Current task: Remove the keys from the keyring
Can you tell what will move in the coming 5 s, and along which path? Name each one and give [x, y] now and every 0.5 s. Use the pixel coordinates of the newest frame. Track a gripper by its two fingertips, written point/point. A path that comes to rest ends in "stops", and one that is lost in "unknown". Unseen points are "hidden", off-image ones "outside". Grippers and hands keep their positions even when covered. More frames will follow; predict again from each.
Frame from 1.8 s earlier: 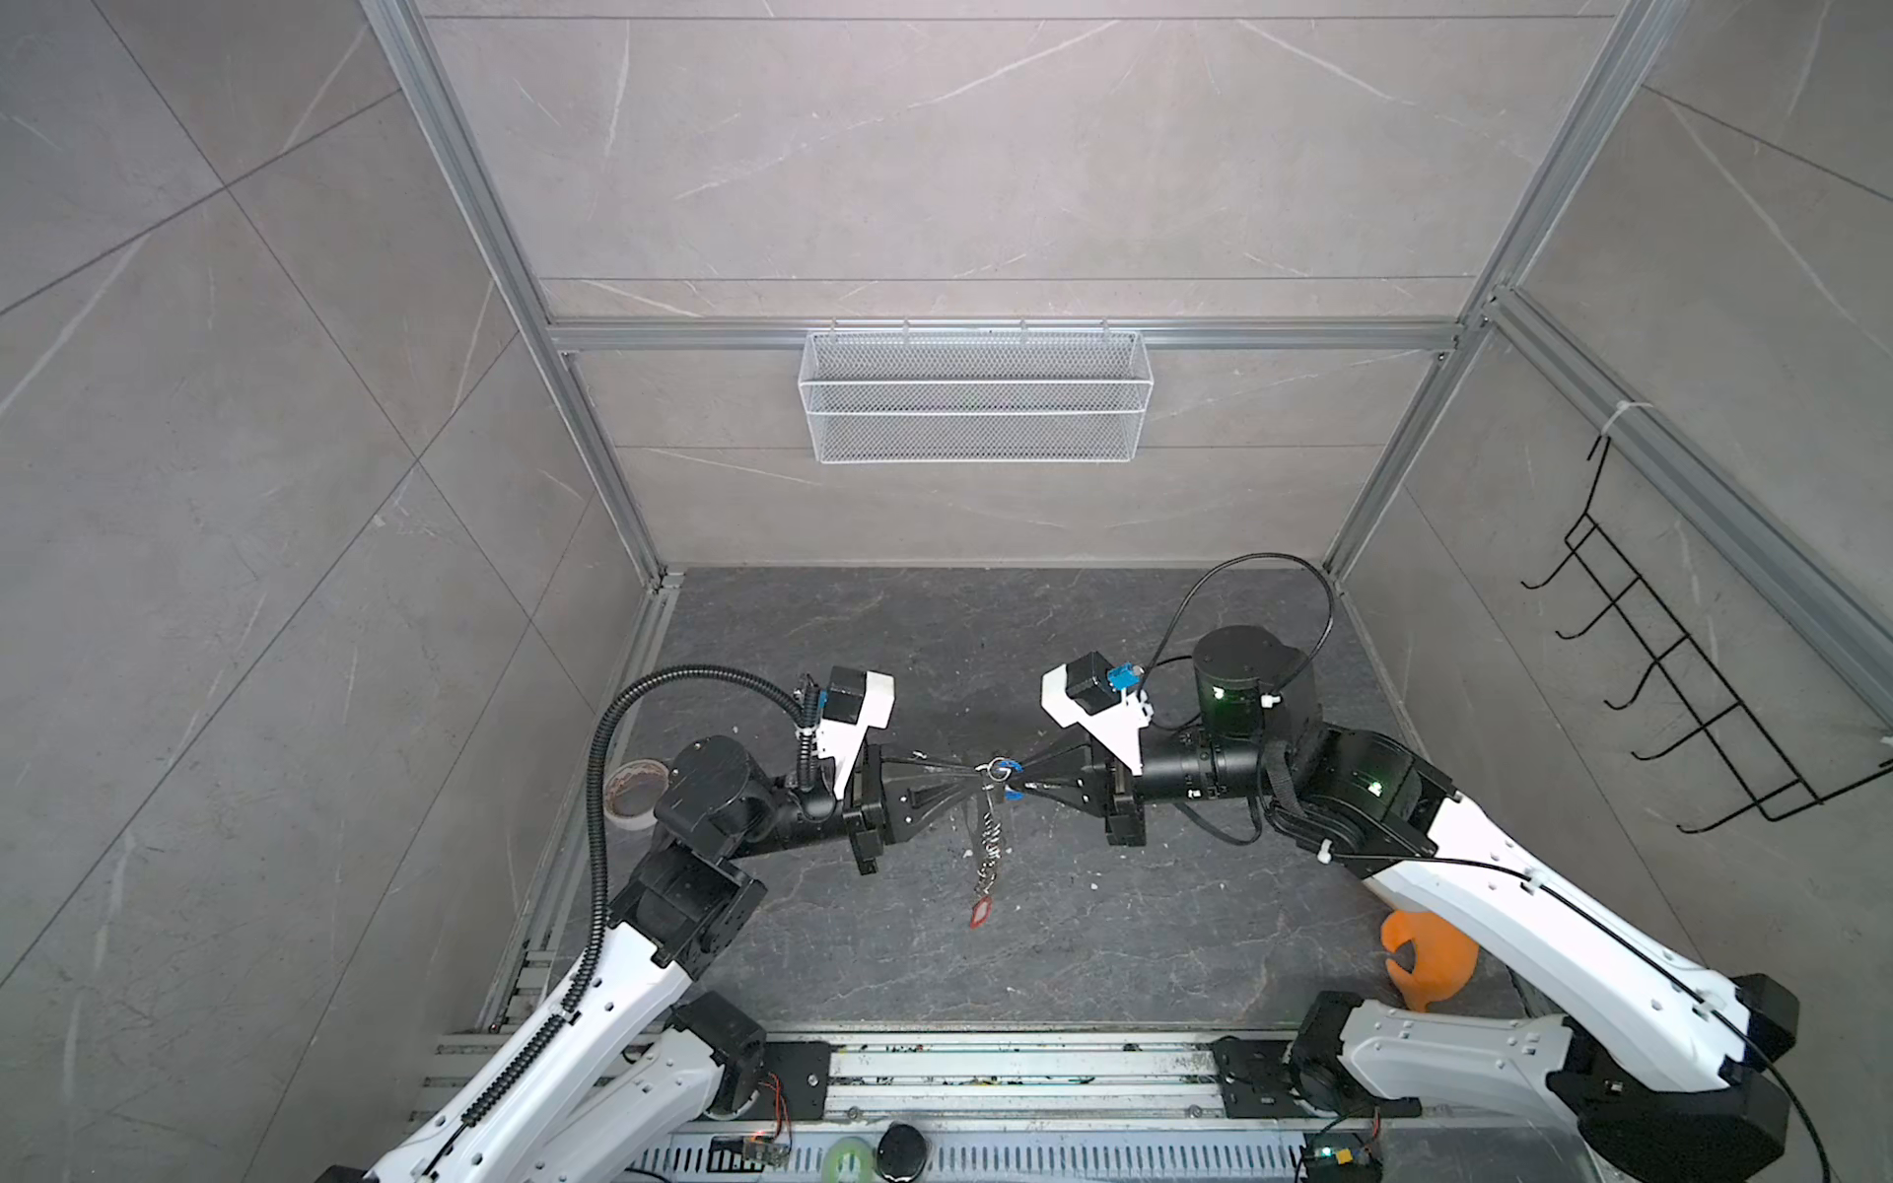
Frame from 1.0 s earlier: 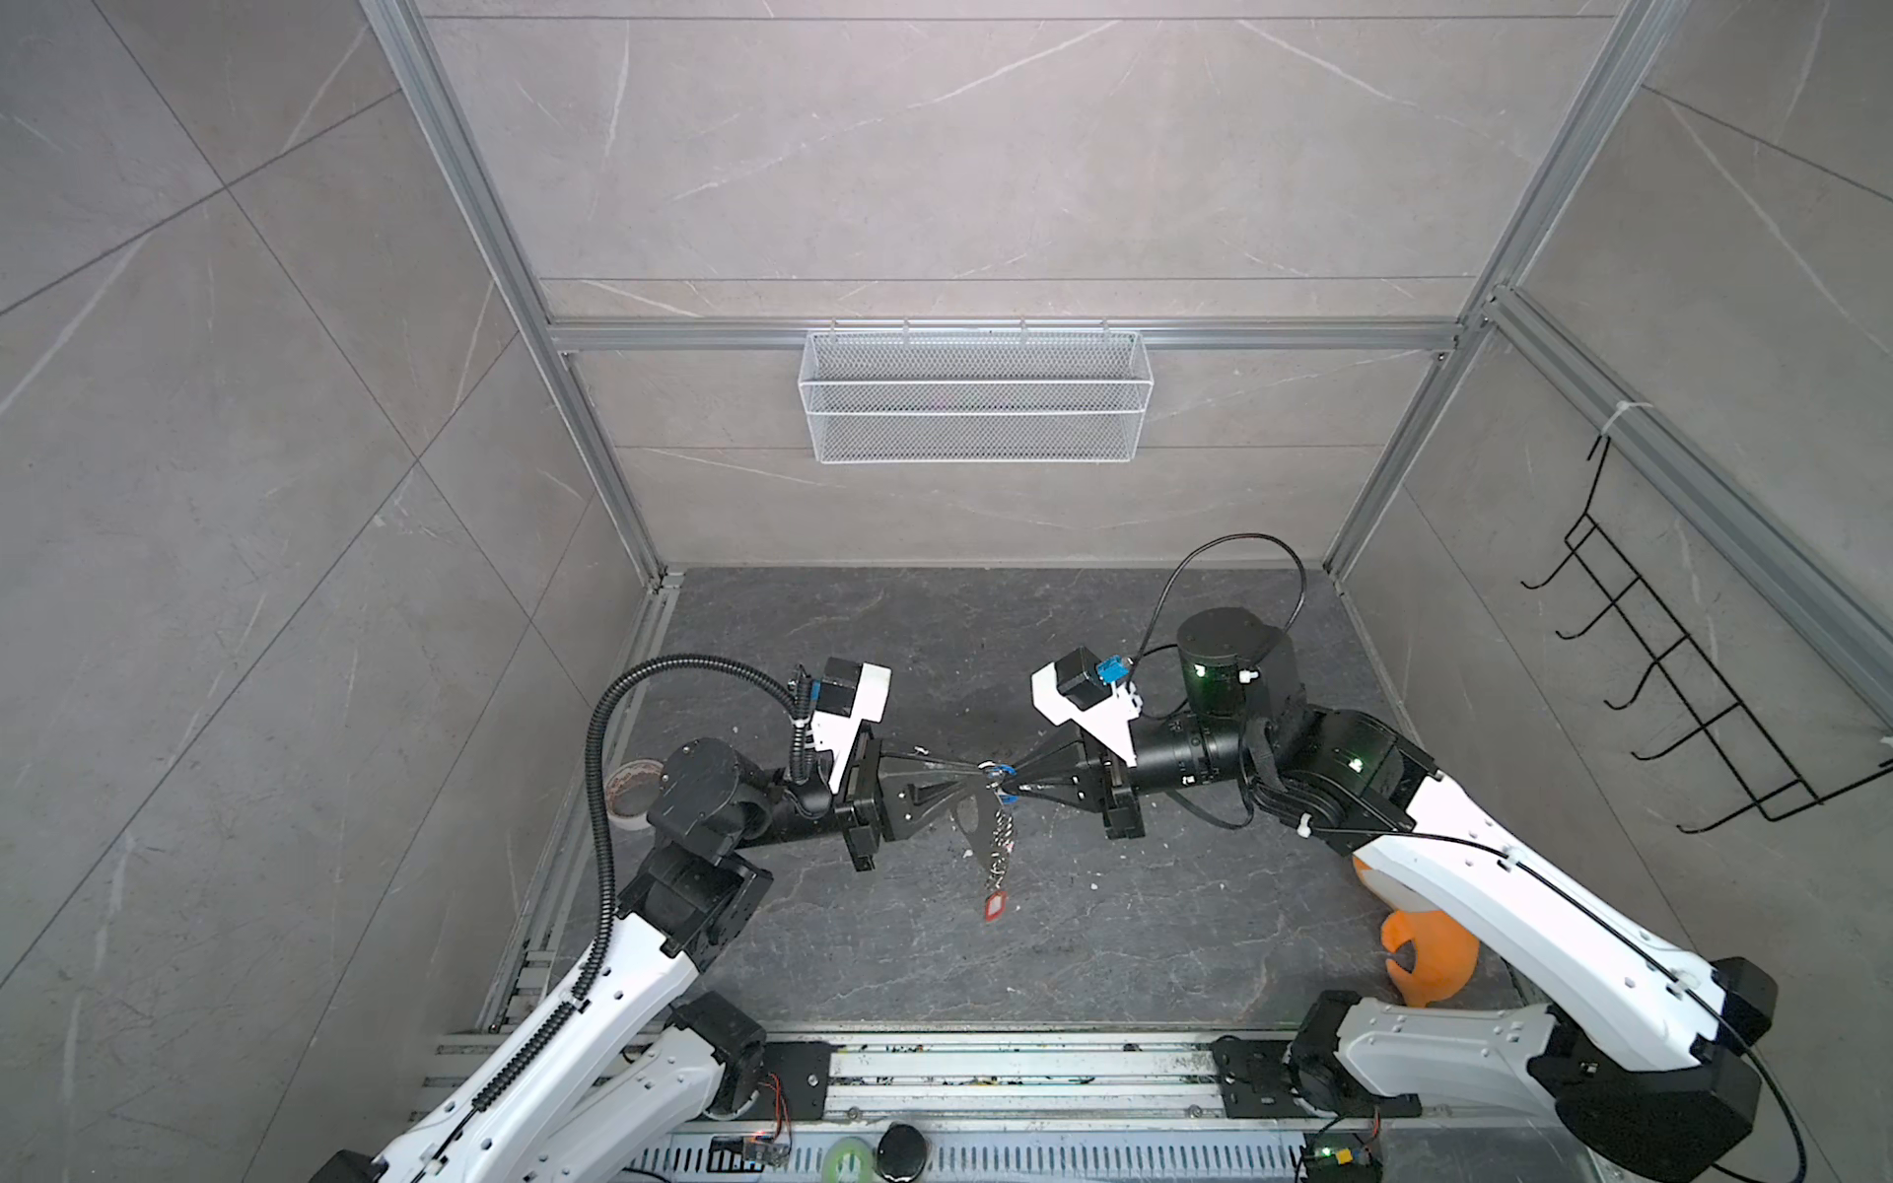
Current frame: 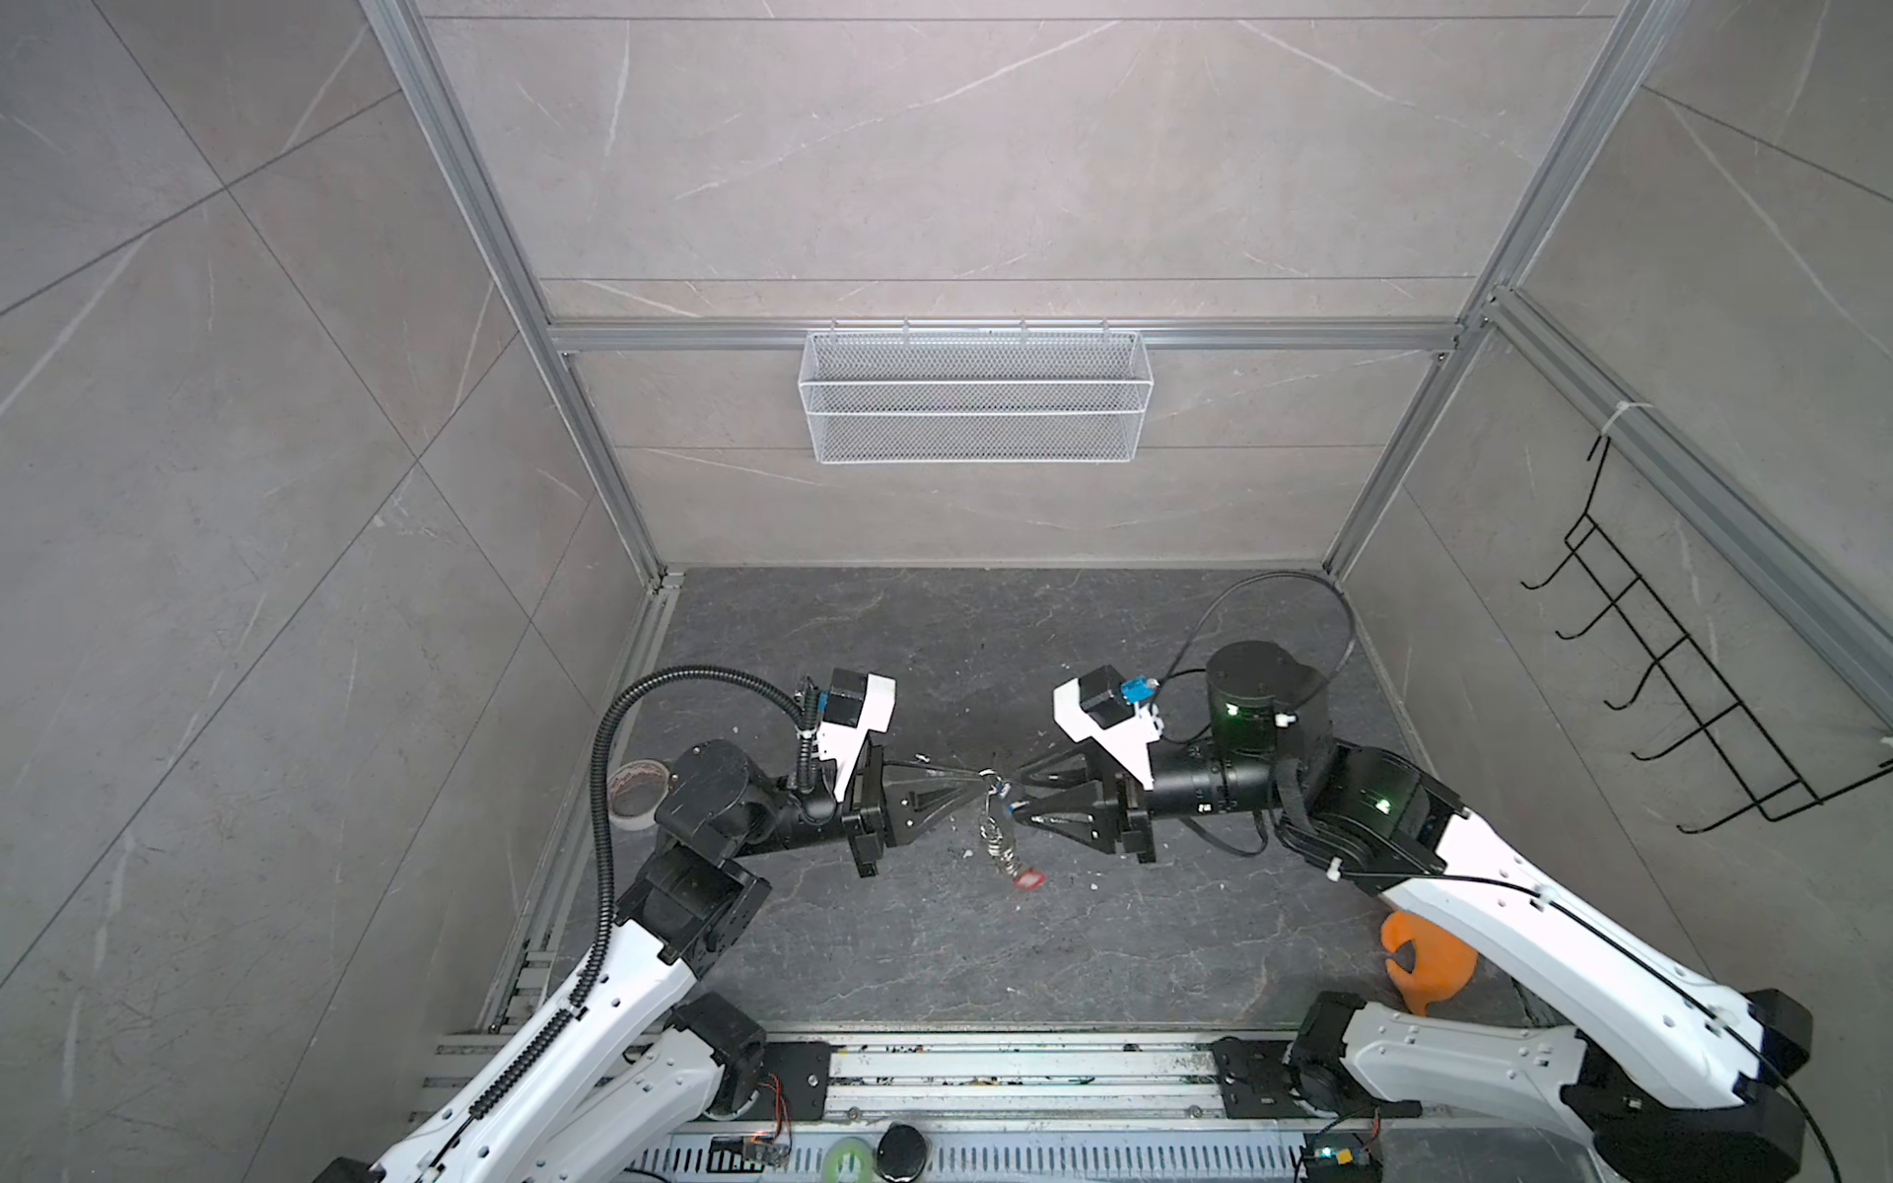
key with red tag: [1026, 878] [982, 935] [968, 943] [959, 919] [979, 904] [989, 937] [984, 920] stops
robot's right gripper: [1014, 814]/[1015, 779] [991, 756]/[995, 726] [979, 777]/[980, 747] [981, 781]/[979, 760] [978, 795]/[975, 779] [972, 784]/[972, 784] [985, 787]/[985, 787] stops

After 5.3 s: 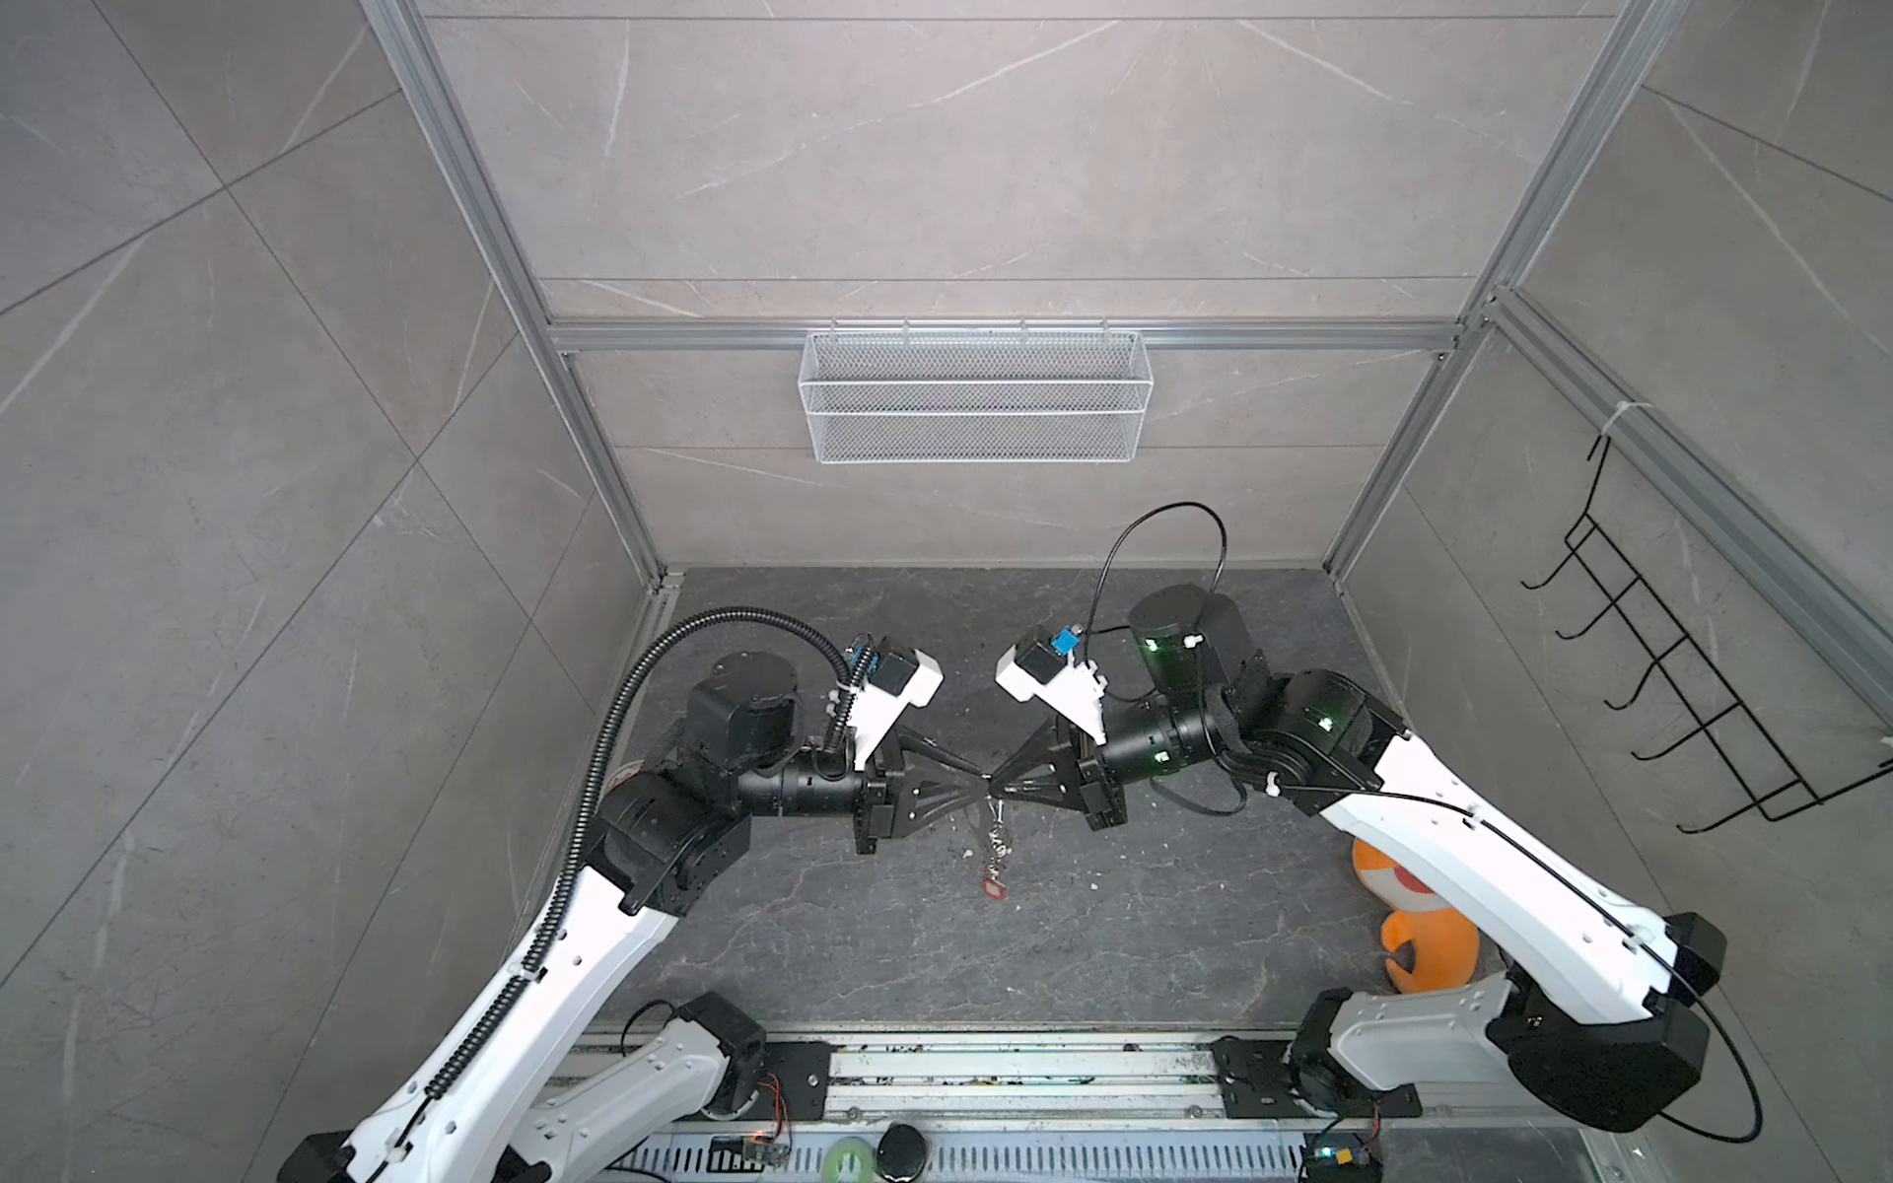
key with red tag: [994, 887] [980, 920] [978, 911] [987, 911] [970, 857] [988, 882] [994, 892] stops
key with blue tag: [1000, 813] [994, 803] [985, 787] [988, 776] [985, 777] [988, 778] [991, 788] [996, 799] [1000, 810] [995, 810] [985, 804]
robot's left gripper: [984, 775]/[988, 788] [986, 778]/[986, 778] [972, 758]/[972, 759] [973, 753]/[973, 753] [973, 751]/[973, 751] [973, 748]/[973, 748] [967, 746]/[972, 774] [970, 766]/[976, 791] [984, 785]/[986, 794] [988, 784]/[988, 785] [974, 792]/[974, 792]
robot's right gripper: [990, 787]/[990, 787] [991, 778]/[991, 778] [1005, 777]/[1008, 745] [999, 755]/[1001, 723] [989, 760]/[987, 741] [983, 759]/[982, 749] [978, 765]/[978, 765] [986, 782]/[986, 782] [992, 787]/[992, 787] [991, 783]/[991, 783] [1008, 790]/[1011, 755]

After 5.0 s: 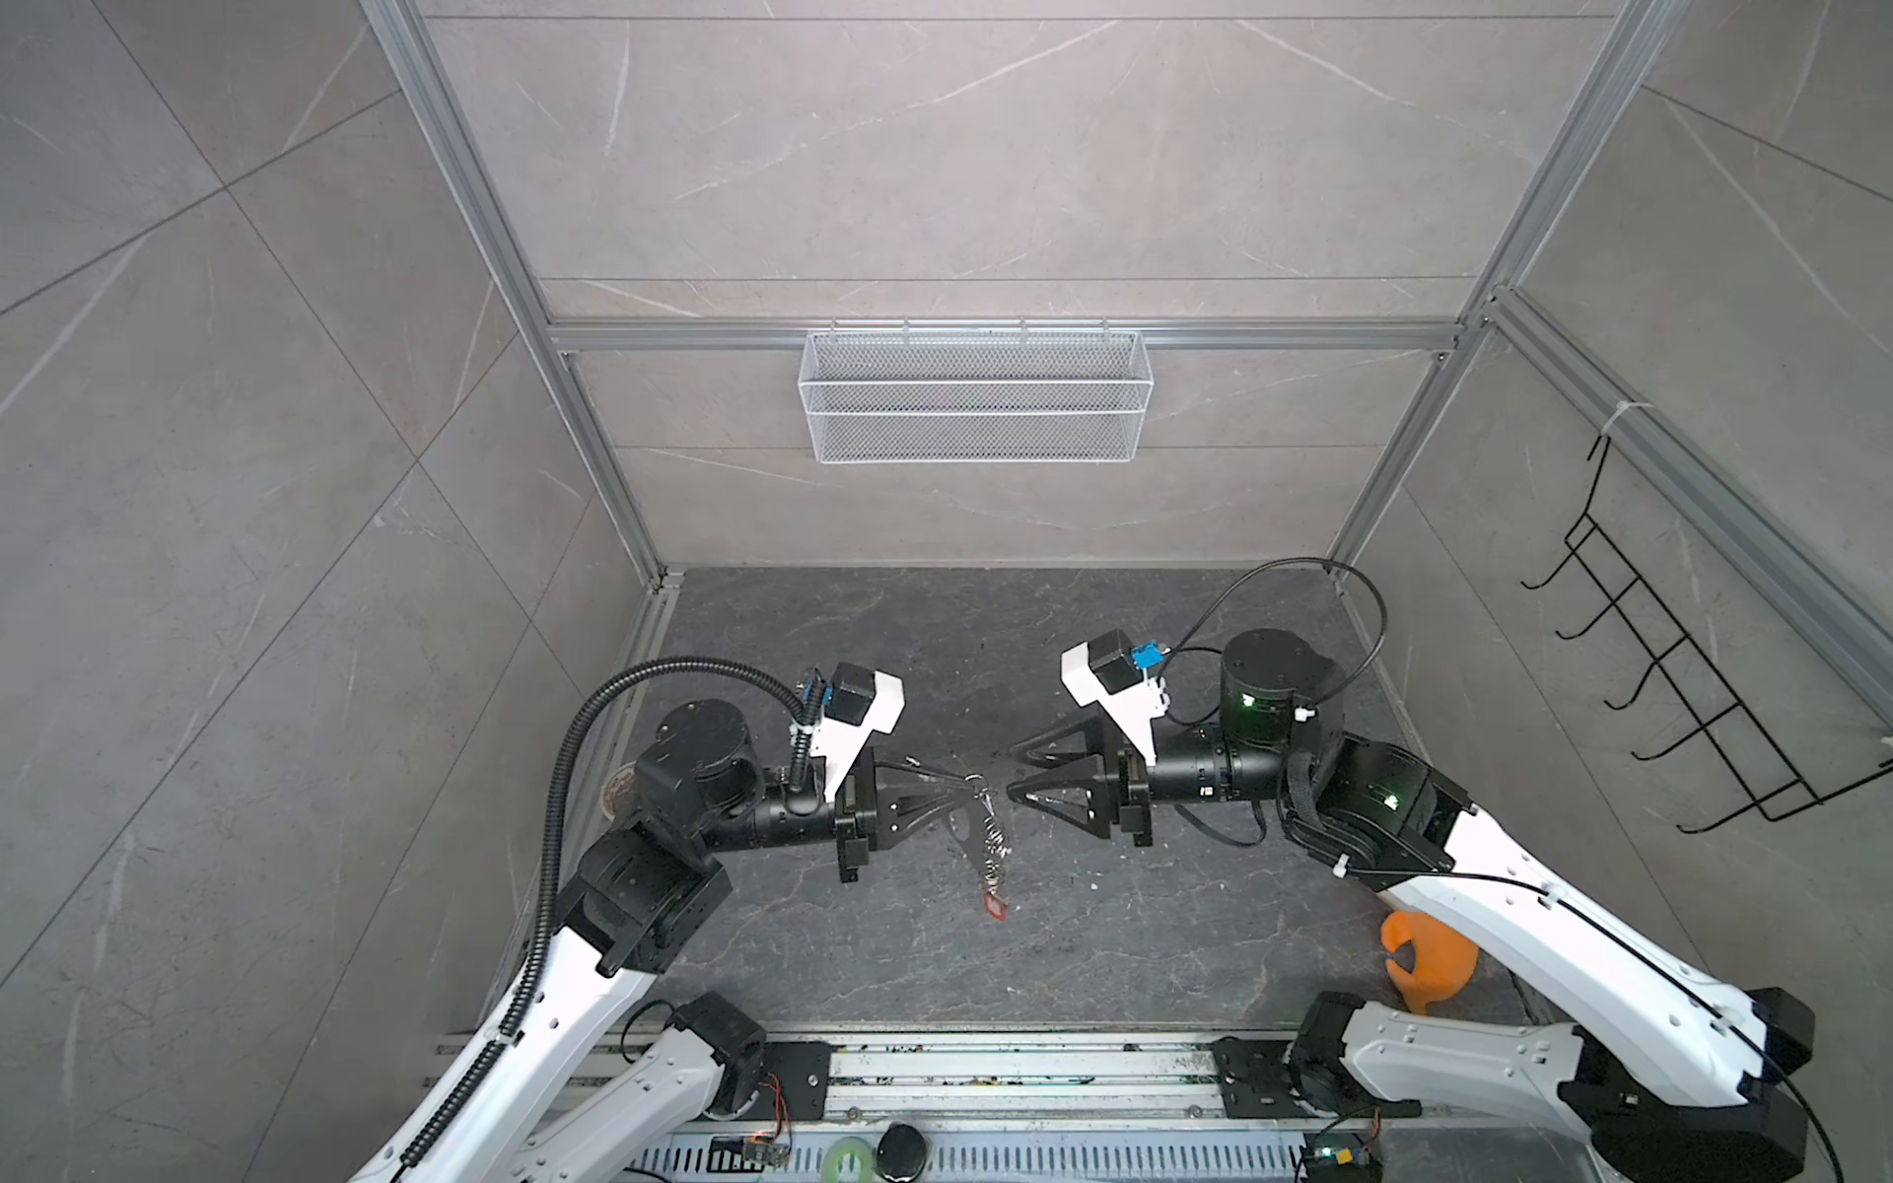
key with red tag: [994, 905] [972, 887] [982, 889] [956, 901] [926, 904] [968, 906] [1013, 907] [985, 927] [982, 958] [992, 951] [990, 934]
robot's right gripper: [1008, 790]/[1011, 755] [999, 782]/[998, 755] [990, 786]/[990, 771] [986, 784]/[986, 784] [989, 810]/[990, 776] [975, 783]/[977, 757] [974, 778]/[974, 778] [989, 783]/[989, 783] [997, 807]/[997, 807] stops

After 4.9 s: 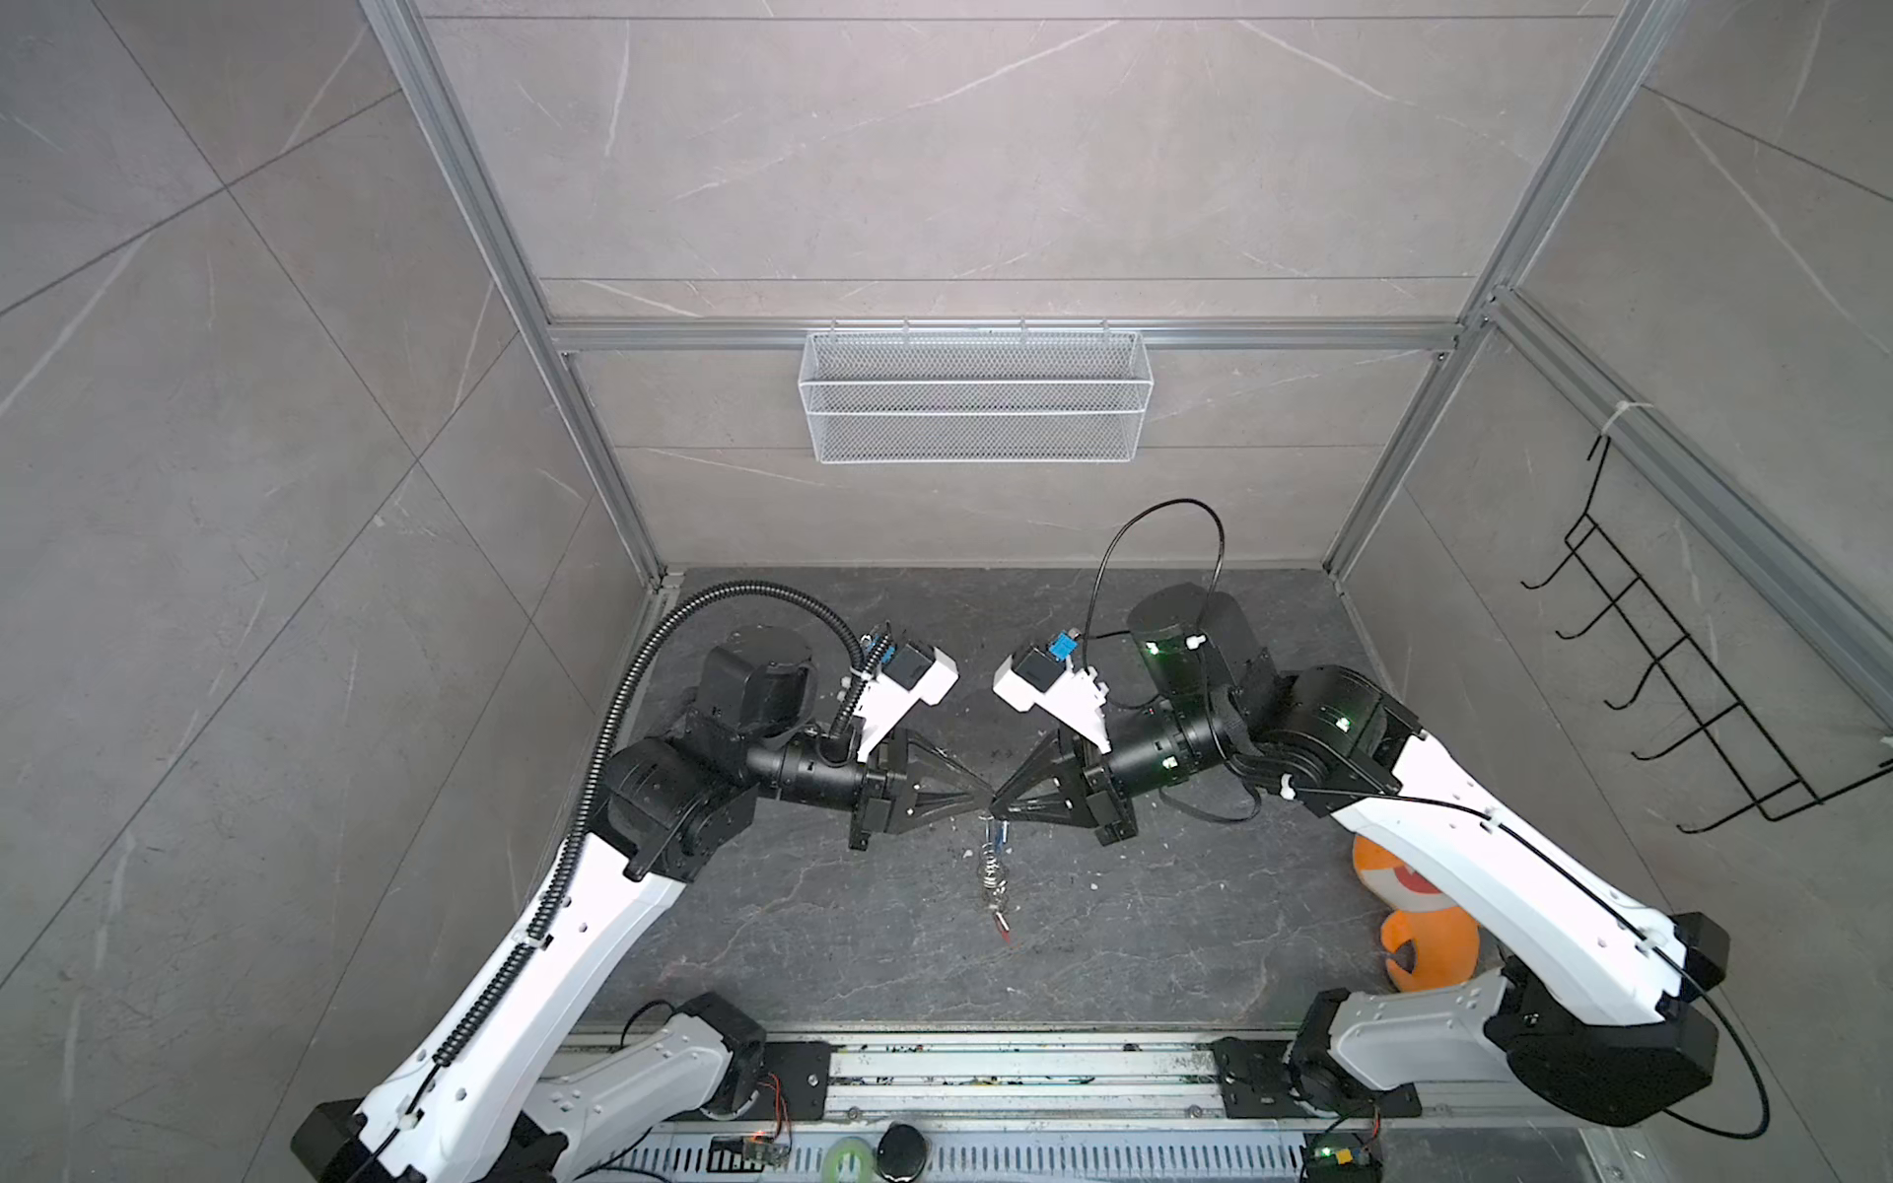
metal keyring plate with rings: [991, 855] [967, 858] [969, 847] [971, 834] [972, 823] [973, 823] [961, 823] [940, 818] [946, 823] [957, 828] [968, 833]
key with red tag: [1003, 926] [955, 958] [967, 949] [971, 926] [967, 888] [975, 891] [967, 921] [947, 916] [970, 901] stops
key with blue tag: [1003, 834] [982, 819] [980, 803] [980, 791] [982, 790] [981, 787] [978, 779] [977, 777] [978, 789] [975, 799] [974, 803]
robot's left gripper: [993, 797]/[993, 797] [974, 787]/[974, 787] [968, 764]/[968, 764] [970, 765]/[970, 765] [973, 764]/[973, 764] [973, 759]/[973, 759] [974, 740]/[974, 740] [970, 730]/[970, 730] [968, 755]/[968, 755] [967, 767]/[967, 767] [970, 776]/[970, 776]
robot's right gripper: [993, 810]/[993, 810] [1011, 807]/[1012, 771] [997, 793]/[998, 758] [992, 791]/[992, 761] [989, 786]/[989, 766] [989, 775]/[989, 775] [978, 777]/[978, 777] [964, 764]/[964, 764] [975, 786]/[975, 786] [986, 809]/[988, 785] [996, 781]/[1001, 739]

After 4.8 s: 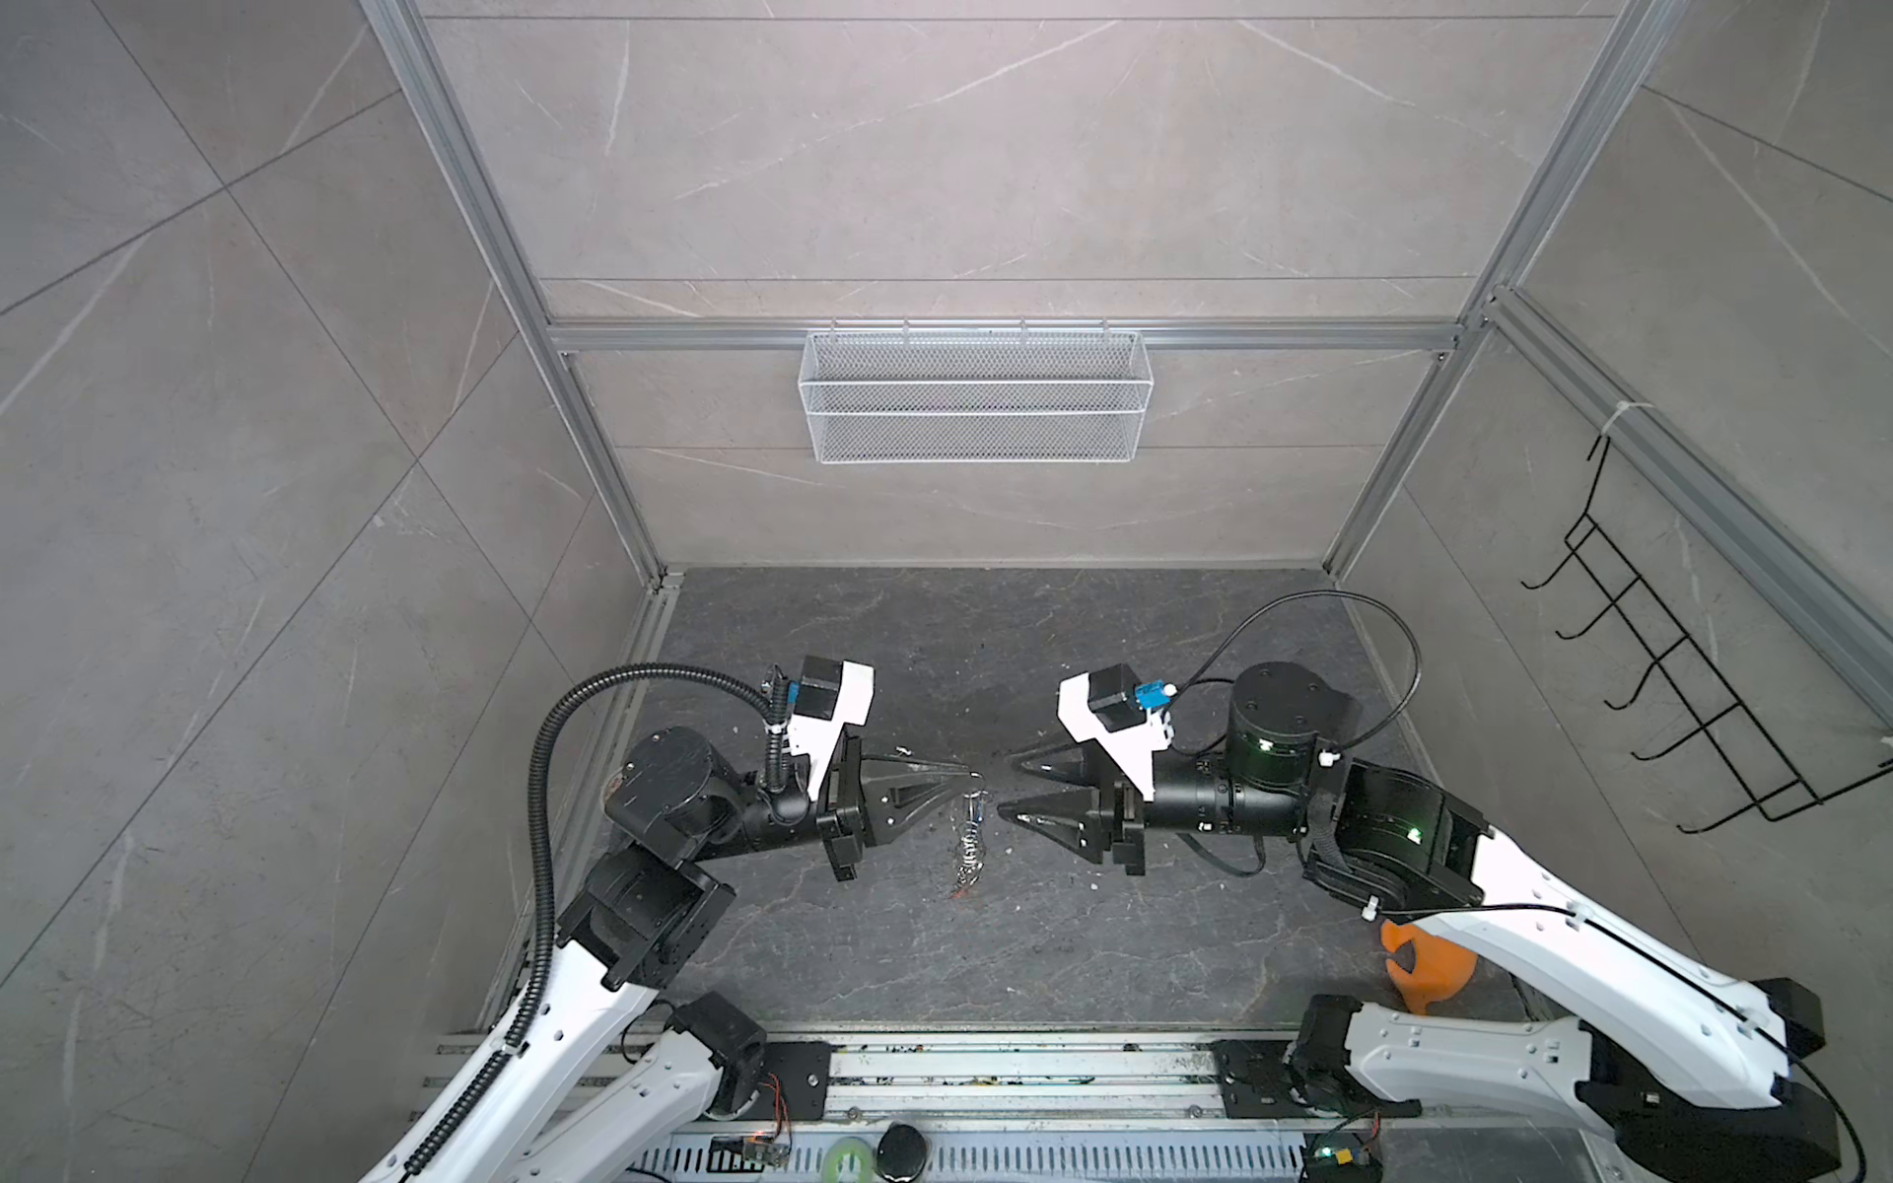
key with blue tag: [973, 804] [976, 801] [970, 810] [976, 790] [995, 800] [1003, 821] [1008, 834] [1006, 834] [997, 810] [990, 791] [985, 775]
robot's right gripper: [999, 807]/[1004, 764] [980, 796]/[979, 759] [973, 792]/[971, 772] [973, 778]/[973, 778] [996, 786]/[996, 786] [1001, 807]/[1001, 807] [999, 808]/[999, 808] [998, 805]/[998, 805] [1004, 797]/[1007, 769] [1001, 786]/[1004, 753] [992, 779]/[997, 748]

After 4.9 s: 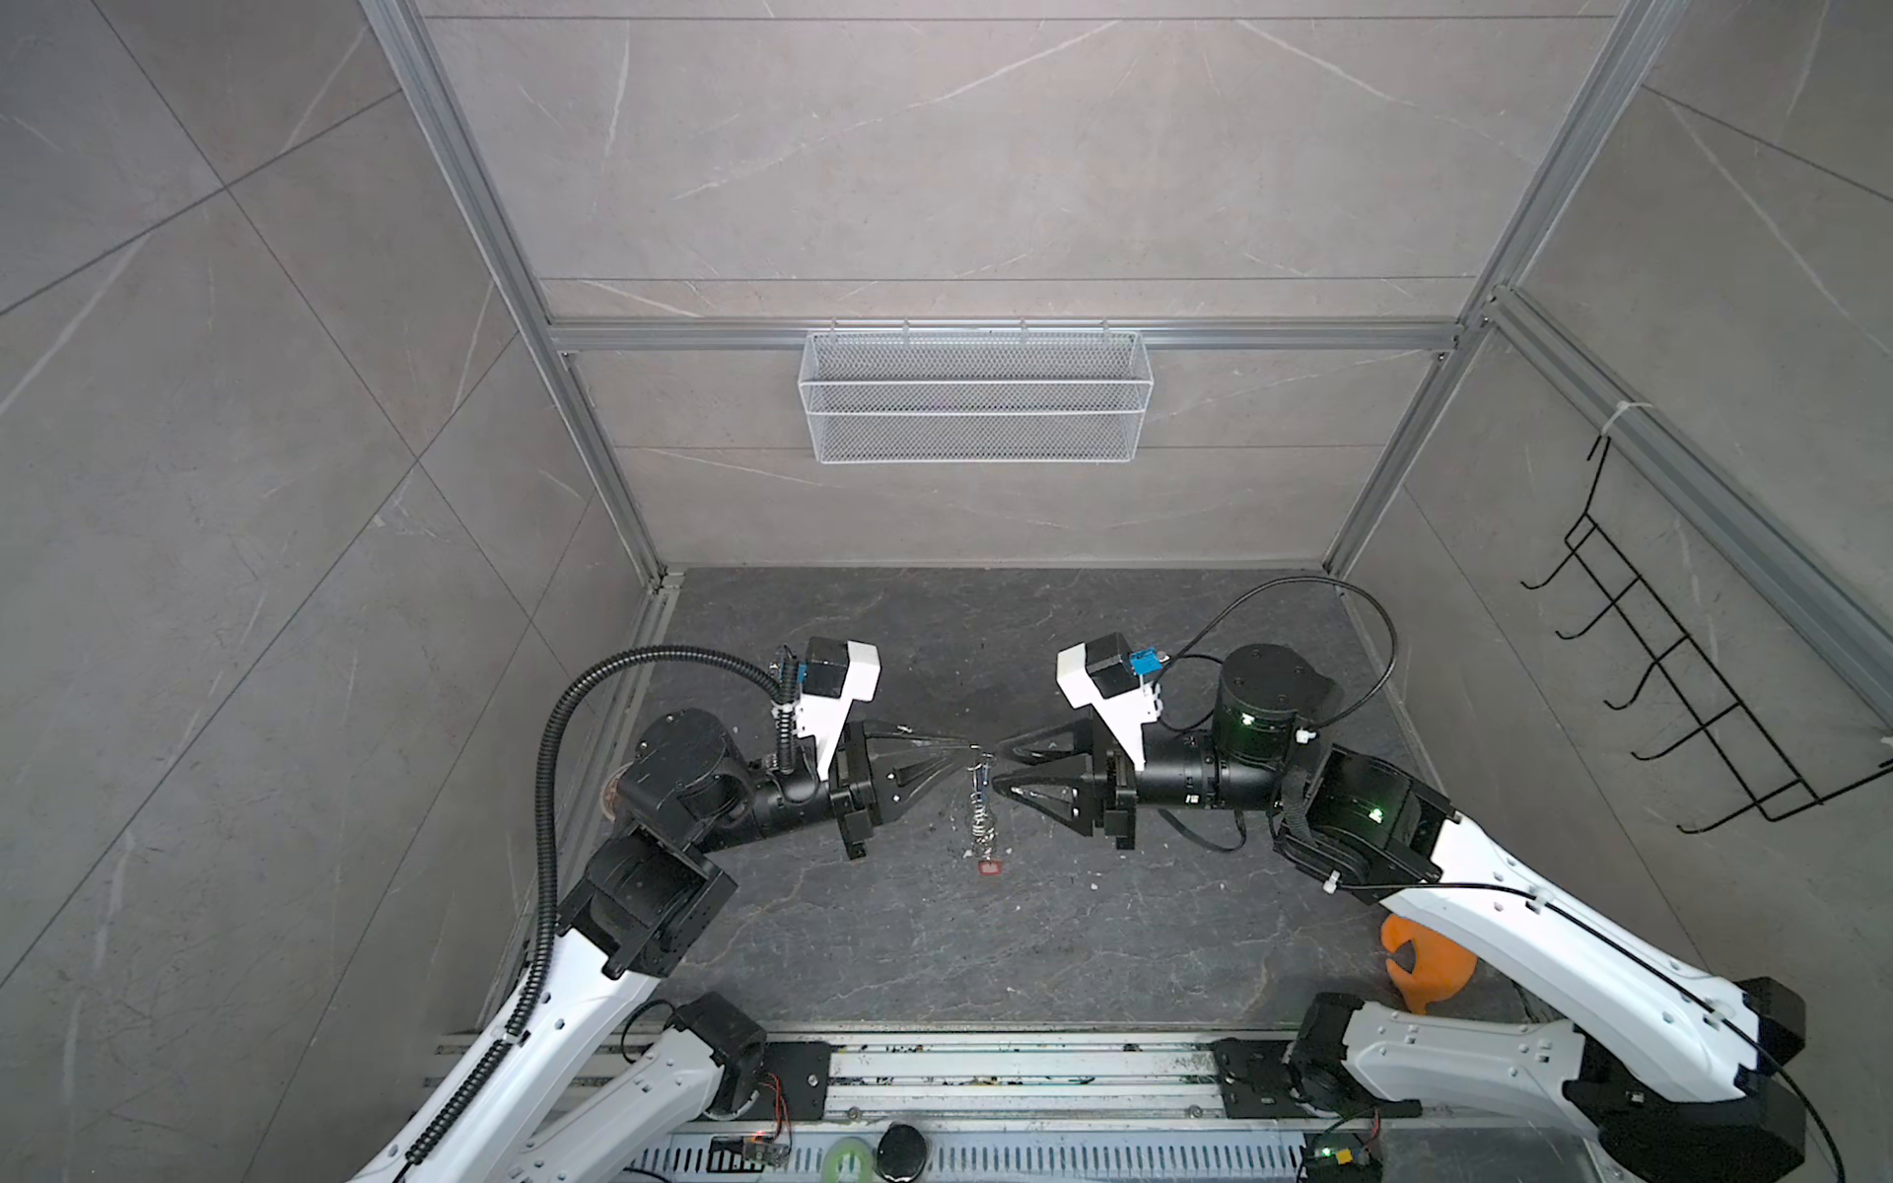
metal keyring plate with rings: [979, 804] [975, 804] [971, 804] [967, 804] [950, 809] [957, 823] [963, 832] [973, 839] [973, 837] [973, 840] [986, 853]
key with red tag: [988, 864] [985, 867] [982, 870] [979, 872] [972, 880] [957, 909] [961, 911] [976, 925] [983, 911] [963, 914] [974, 930]
key with blue tag: [985, 775] [984, 775] [983, 775] [982, 775] [980, 777] [972, 787] [973, 799] [978, 810] [976, 809] [980, 808] [997, 824]
robot's left gripper: [971, 750]/[971, 750] [970, 748]/[970, 748] [971, 749]/[971, 749] [970, 739]/[970, 739] [968, 739]/[968, 739] [955, 755]/[955, 755] [960, 769]/[960, 769] [968, 781]/[968, 781] stops
robot's right gripper: [993, 782]/[997, 751] [986, 770]/[989, 750] [985, 766]/[987, 756] [979, 772]/[979, 772] [969, 774]/[969, 774] [980, 773]/[980, 773] [980, 803]/[988, 773] [999, 795]/[1000, 753] [977, 805]/[975, 783] [972, 796]/[972, 792] [997, 783]/[997, 783]

